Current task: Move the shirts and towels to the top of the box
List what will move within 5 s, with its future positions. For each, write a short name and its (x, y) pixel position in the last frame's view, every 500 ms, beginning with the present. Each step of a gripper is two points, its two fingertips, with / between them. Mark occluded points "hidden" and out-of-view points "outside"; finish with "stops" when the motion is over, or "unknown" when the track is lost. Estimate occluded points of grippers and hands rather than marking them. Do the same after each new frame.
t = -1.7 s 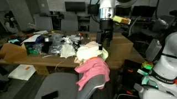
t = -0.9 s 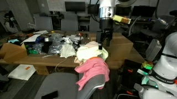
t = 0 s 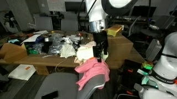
pink shirt: (93, 71) (93, 71) (93, 71) (93, 71) (93, 70) (93, 69) (93, 66) (93, 57) (93, 53) (93, 48) (95, 43)
pale green towel: (92, 53) (92, 53) (92, 53) (92, 53) (92, 53) (92, 53) (92, 52) (92, 50) (92, 49) (90, 48) (90, 46)
gripper: (106, 54)/(100, 61) (102, 55)/(97, 63) (101, 56)/(96, 64) (101, 56)/(96, 65) (100, 58)/(97, 63) (98, 60)/(97, 60) (97, 56)/(96, 57) (96, 47)/(95, 48) (95, 44)/(94, 44) (95, 37)/(94, 38) (97, 33)/(96, 33)

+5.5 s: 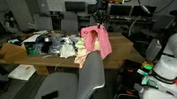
pink shirt: (98, 39) (102, 36) (109, 33) (112, 32) (111, 30) (108, 28) (108, 25) (106, 23) (106, 34) (104, 34) (104, 34)
orange towel: (95, 35) (99, 30) hidden hidden hidden (114, 23) (113, 21) (112, 19) (106, 33) stops
pale green towel: (90, 45) (91, 45) (94, 46) stops
gripper: (100, 29)/(99, 29) (106, 25)/(105, 25) (113, 23)/(112, 23) (117, 21)/(116, 21) (116, 21)/(115, 20) (113, 19)/(112, 18) (112, 16)/(112, 16) (110, 14)/(110, 14) (112, 11)/(110, 10) (112, 17)/(107, 14) (110, 31)/(101, 28)

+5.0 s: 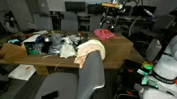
gripper: (110, 31)/(101, 28) (108, 39)/(97, 38) (110, 41)/(99, 44) (108, 40)/(98, 44) (103, 39)/(95, 43) (102, 40)/(98, 45) (100, 39)/(98, 45) (97, 40)/(95, 46) (96, 42)/(95, 48) (96, 43)/(95, 48) (96, 44)/(96, 47)

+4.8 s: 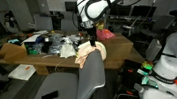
pale green towel: (94, 48) (95, 48) (96, 46) (98, 43) (100, 39) (104, 37) (107, 35) (110, 29) (112, 27) (114, 27) (112, 32)
peach shirt: (89, 53) (89, 53) (90, 51) (91, 47) (93, 42) (97, 38) (100, 35) (104, 28) (106, 25) (108, 25) (105, 30)
gripper: (96, 44)/(95, 48) (97, 44)/(96, 46) (97, 43)/(96, 44) (99, 38)/(97, 39) (101, 34)/(99, 34) (104, 32)/(102, 32) (108, 29)/(106, 28) (112, 22)/(110, 21) (114, 19)/(111, 18) (116, 20)/(114, 20) (114, 19)/(112, 18)

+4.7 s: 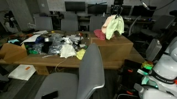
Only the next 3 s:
pale green towel: (115, 27) (109, 37) (110, 42) (111, 46) stops
peach shirt: (108, 26) (102, 35) (102, 38) (102, 40) stops
gripper: (115, 20)/(113, 19) (114, 18)/(110, 17) (116, 20)/(107, 18) (119, 27)/(109, 26) (127, 33)/(117, 35) (128, 31)/(119, 35) (122, 31)/(117, 36)

